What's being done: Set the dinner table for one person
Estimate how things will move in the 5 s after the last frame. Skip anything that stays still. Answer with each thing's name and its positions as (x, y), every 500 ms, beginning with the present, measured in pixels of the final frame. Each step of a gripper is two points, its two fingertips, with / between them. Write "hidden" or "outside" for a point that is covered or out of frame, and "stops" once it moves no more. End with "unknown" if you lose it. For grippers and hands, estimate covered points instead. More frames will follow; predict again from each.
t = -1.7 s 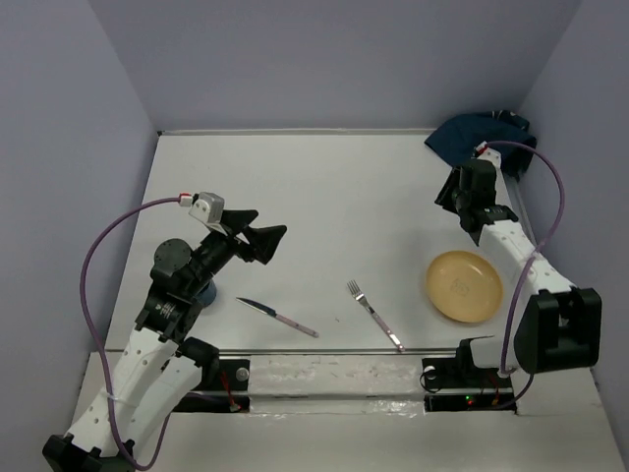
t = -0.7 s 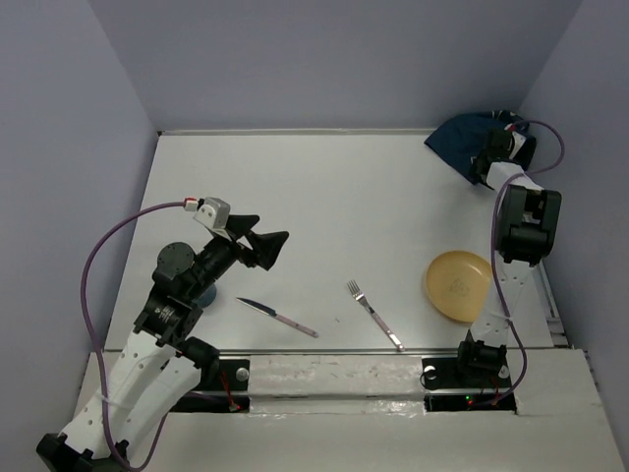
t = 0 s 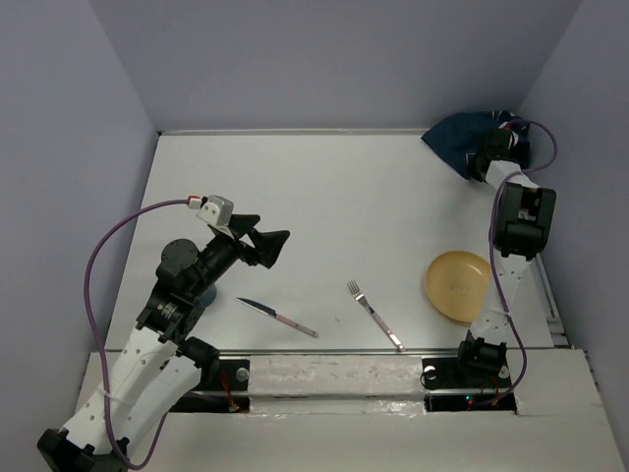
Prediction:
dark blue fish placemat: (478, 143) (385, 169) (335, 192) (341, 203) (346, 205) (346, 205) (345, 204) (342, 202) (339, 202) (336, 202) (331, 201)
robot's left gripper: (260, 217)/(288, 231) (258, 216)/(286, 228) (256, 219)/(284, 223) (297, 225)/(320, 229) (383, 225)/(399, 235) (392, 229)/(403, 239) (393, 228)/(402, 235) (394, 229)/(394, 229) (372, 199)/(372, 199) (331, 198)/(331, 198) (306, 205)/(306, 205)
robot's right gripper: (468, 173)/(468, 173) (375, 147)/(375, 147) (364, 190)/(364, 190) (372, 187)/(387, 187) (445, 193)/(446, 193) (456, 195)/(457, 196) (448, 203)/(449, 203) (445, 203)/(446, 203) (424, 214)/(436, 218) (385, 226)/(400, 229) (380, 231)/(380, 231)

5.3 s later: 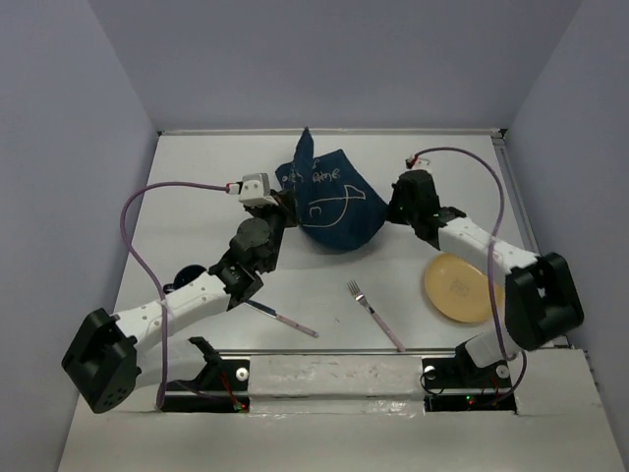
dark blue fish placemat: (332, 197) (349, 195) (327, 165) (332, 161) (321, 202) (329, 211) (328, 215) stops
robot's left gripper: (290, 187)/(290, 187) (252, 140)/(252, 140) (246, 111)/(246, 111) (261, 171)/(261, 171) (256, 229)/(256, 229) (253, 242)/(253, 242) (250, 249)/(256, 246) (243, 243)/(264, 234) (240, 195)/(263, 194) (180, 187)/(215, 190) (173, 199)/(210, 203)
robot's right gripper: (388, 210)/(388, 210) (439, 129)/(439, 129) (422, 108)/(422, 108) (405, 183)/(405, 183) (404, 233)/(404, 233) (411, 248)/(411, 248) (411, 251)/(411, 251) (409, 247)/(417, 251) (360, 235)/(377, 237) (232, 253)/(248, 245) (203, 272)/(213, 265)

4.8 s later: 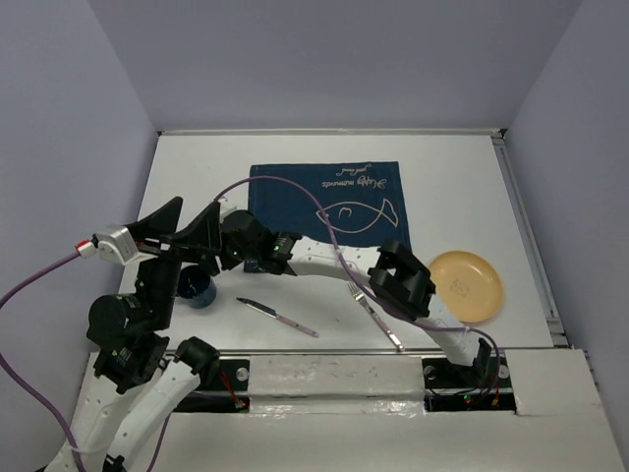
dark blue mug: (194, 286) (197, 288) (208, 276) (339, 179) (371, 162) (378, 166) (380, 168) stops
yellow plate: (464, 286) (464, 286) (464, 286) (464, 286) (464, 286) (464, 286) (464, 286) (464, 286) (464, 286) (452, 275) (441, 263)
robot's left gripper: (180, 196)/(216, 199) (169, 201)/(205, 205) (156, 204)/(192, 204) (184, 199)/(218, 203) (203, 197)/(236, 203) (206, 196)/(239, 202) (206, 196)/(239, 202) (208, 197)/(241, 205) (212, 201)/(243, 212) stops
robot's right gripper: (200, 266)/(217, 256) (207, 270)/(207, 270) (223, 256)/(223, 256) (360, 155)/(360, 155) (403, 162)/(403, 162) (399, 160)/(399, 160) (396, 160)/(400, 161) (406, 176)/(416, 179) (419, 252)/(429, 257) (421, 265)/(429, 269) (426, 262)/(426, 262)

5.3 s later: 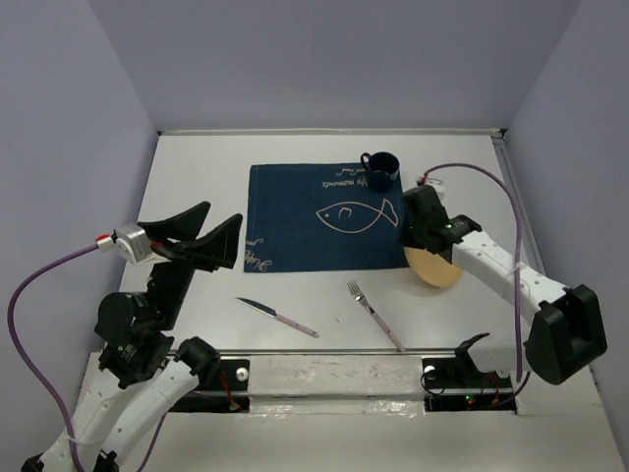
yellow plate: (433, 256) (342, 222) (318, 212) stops
pink-handled knife: (277, 317) (277, 317) (277, 317) (277, 317) (277, 317) (277, 316) (286, 302) (323, 253) (359, 204) (362, 209) (365, 212)
robot's left gripper: (209, 201)/(240, 212) (200, 201)/(233, 210) (199, 201)/(232, 209) (199, 201)/(231, 209) (196, 200)/(229, 207) (193, 200)/(227, 204) (193, 199)/(226, 204) (194, 200)/(227, 204) (197, 200)/(230, 206) stops
robot's right gripper: (404, 237)/(404, 237) (300, 232)/(300, 232) (289, 228)/(289, 228) (293, 244)/(304, 235) (281, 292)/(291, 280) (285, 324)/(291, 317) (283, 324)/(283, 324) (309, 244)/(309, 244) (361, 211)/(361, 211) (364, 219)/(364, 219) (360, 218)/(369, 219)

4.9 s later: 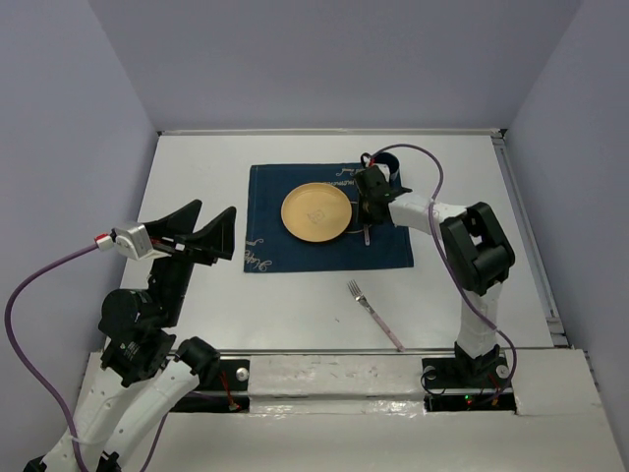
pink-handled fork: (374, 315) (374, 315) (373, 313) (348, 282) (323, 252) (258, 211) (265, 216) stops
robot's right gripper: (362, 219)/(368, 219) (349, 243)/(364, 241) (370, 320)/(388, 316) (382, 328)/(383, 328) (347, 286)/(347, 286) (262, 224)/(262, 224) (269, 226)/(269, 226) (270, 225)/(270, 225) (269, 226)/(269, 226) (267, 227)/(272, 227) (274, 205)/(280, 206)

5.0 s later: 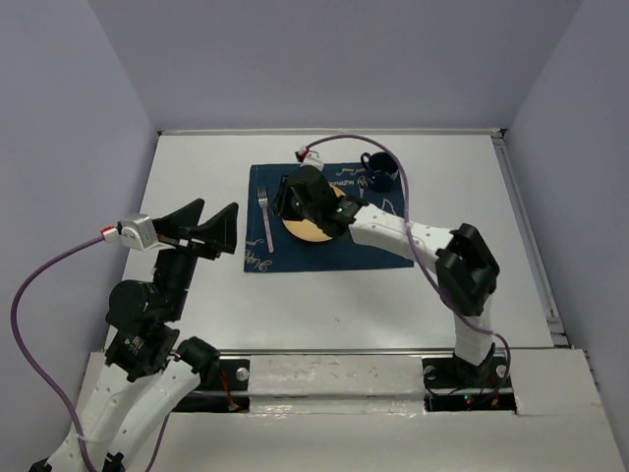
robot's left gripper: (202, 198)/(235, 201) (235, 207)/(264, 202) (255, 234)/(276, 227) (262, 231)/(276, 227) (262, 232)/(271, 230) (266, 231)/(269, 230) (270, 226)/(273, 226) (271, 226)/(274, 226) (257, 228)/(281, 227) (238, 192)/(272, 184) (229, 181)/(263, 182)
robot's right gripper: (272, 206)/(278, 206) (331, 224)/(334, 223) (372, 245)/(376, 245) (372, 250)/(376, 249) (372, 251)/(376, 250) (369, 253)/(373, 252) (368, 254)/(372, 253) (368, 254)/(371, 253) (367, 254)/(371, 253) (375, 239)/(395, 237) (447, 216)/(475, 222)

